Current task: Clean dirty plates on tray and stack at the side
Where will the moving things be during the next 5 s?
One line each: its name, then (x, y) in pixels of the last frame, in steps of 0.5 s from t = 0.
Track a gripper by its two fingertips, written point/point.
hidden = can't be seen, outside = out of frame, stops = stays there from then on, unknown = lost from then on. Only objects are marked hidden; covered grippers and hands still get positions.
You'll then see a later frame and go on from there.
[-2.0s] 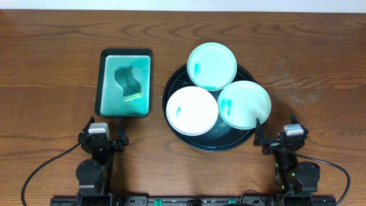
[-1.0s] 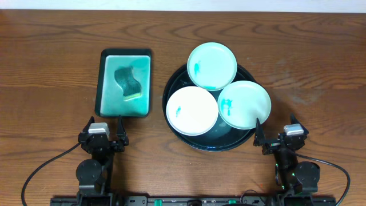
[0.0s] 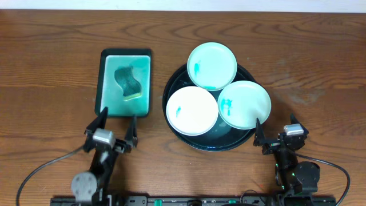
green and yellow sponge: (128, 83) (128, 83) (128, 83) (128, 83) (128, 83) (128, 83) (128, 83) (128, 84) (127, 83) (123, 74) (120, 72)
robot's left gripper: (108, 107)/(135, 115) (106, 109)/(137, 123) (120, 51)/(145, 65) (120, 58)/(141, 55) (114, 77)/(131, 65) (120, 75)/(137, 65) (118, 79)/(136, 71) (120, 80)/(136, 72) (126, 77)/(129, 76) (119, 57)/(120, 56) (122, 63)/(124, 62)

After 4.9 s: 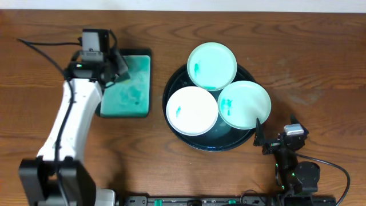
green and yellow sponge: (120, 71) (124, 76) (121, 71) (122, 77) (124, 85) (122, 79) (127, 85) (149, 92) (171, 98) (189, 105) (191, 110)
robot's left gripper: (117, 57)/(118, 56) (123, 65)/(125, 64) (127, 73)/(128, 72) (119, 52)/(121, 51) (119, 61)/(120, 60) (124, 71)/(126, 71) (124, 65)/(126, 64) (152, 66)/(154, 66) (188, 86)/(189, 85) (192, 94)/(193, 93) (192, 101)/(193, 100)
robot's right gripper: (258, 119)/(289, 115) (258, 119)/(289, 115) (258, 119)/(289, 115) (258, 119)/(289, 115) (258, 119)/(289, 115) (260, 122)/(297, 109) (262, 86)/(300, 67) (225, 60)/(248, 54) (212, 74)/(220, 73) (209, 93)/(217, 91) (206, 94)/(215, 92)

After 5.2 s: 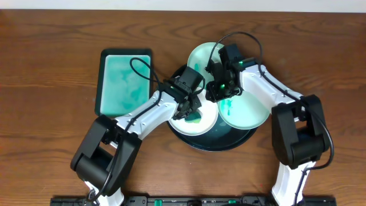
green and yellow sponge: (192, 112) (190, 113) (189, 114) (191, 113) (194, 113) (197, 113) (191, 110) (186, 108) (181, 107) (175, 101) (180, 105)
mint green plate: (212, 66) (212, 66) (212, 66) (212, 66) (212, 66) (212, 66) (215, 67) (218, 68) stops
mint green plate: (244, 105) (244, 108) (245, 109) (245, 111) (245, 112) (245, 114) (242, 117) (240, 121) (240, 121) (238, 124) (238, 124)
robot's left gripper: (195, 104)/(197, 103) (189, 104)/(202, 99) (184, 102)/(196, 99) (187, 103)/(196, 102) (198, 100)/(200, 100) (199, 102)/(200, 102) (177, 97)/(178, 97) (184, 94)/(185, 94) (181, 97)/(183, 97) (172, 87)/(174, 87) (185, 94)/(186, 94)

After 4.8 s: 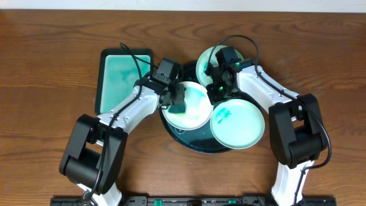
green and yellow sponge: (177, 104) (185, 106) (176, 104) (155, 99) (134, 94) (113, 89) stops
white plate: (188, 106) (188, 106) (188, 106) (192, 102) (196, 97) (200, 92) (197, 89) (192, 89) (186, 101) (190, 106) (190, 111)
robot's left gripper: (181, 91)/(182, 91) (192, 94)/(193, 94) (175, 91)/(176, 91) (154, 67)/(156, 66) (108, 74)/(109, 73) (102, 74)/(104, 73) stops
robot's right gripper: (211, 101)/(211, 101) (211, 100)/(211, 100) (211, 100)/(211, 100) (211, 100)/(211, 100) (209, 82)/(209, 82) (212, 73)/(212, 73) (204, 73)/(204, 73) (192, 70)/(192, 70) (196, 82)/(196, 82) (209, 83)/(209, 83) (206, 98)/(206, 98)

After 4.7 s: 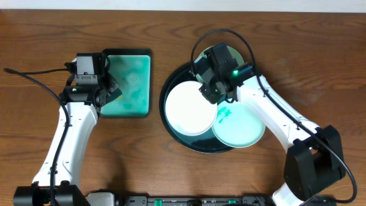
white plate: (191, 108) (189, 113) (189, 112) (192, 105) (196, 97) (200, 84) (203, 70) (201, 72) (232, 65) (280, 56) (289, 66)
robot's right gripper: (207, 89)/(207, 89) (202, 103)/(208, 99) (203, 108)/(212, 101) (203, 105)/(203, 105) (207, 88)/(207, 88) (219, 59)/(219, 59) (198, 53)/(198, 53) (201, 59)/(201, 59) (255, 51)/(255, 51) (329, 69)/(329, 69) (317, 80)/(325, 87)

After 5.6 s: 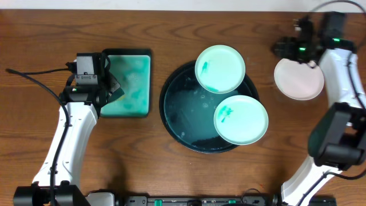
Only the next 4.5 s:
green and yellow sponge: (114, 90) (114, 90) (115, 90) (127, 86) (158, 85) (185, 90) (189, 96) (181, 99) (191, 104) (182, 103)
mint green plate: (220, 69) (220, 69) (216, 69) (201, 81) (193, 94) (194, 98) stops
robot's left gripper: (105, 76)/(106, 75) (105, 76)/(106, 75) (105, 75)/(106, 74) (114, 70)/(115, 69) (161, 68)/(162, 67) (194, 75)/(196, 74) (192, 86)/(194, 85) (178, 87)/(179, 87) (197, 92)/(198, 92) (176, 92)/(178, 92)
robot's right gripper: (272, 48)/(287, 51) (236, 63)/(251, 63) (238, 65)/(238, 65) (224, 69)/(224, 69) (213, 85)/(213, 85) stops

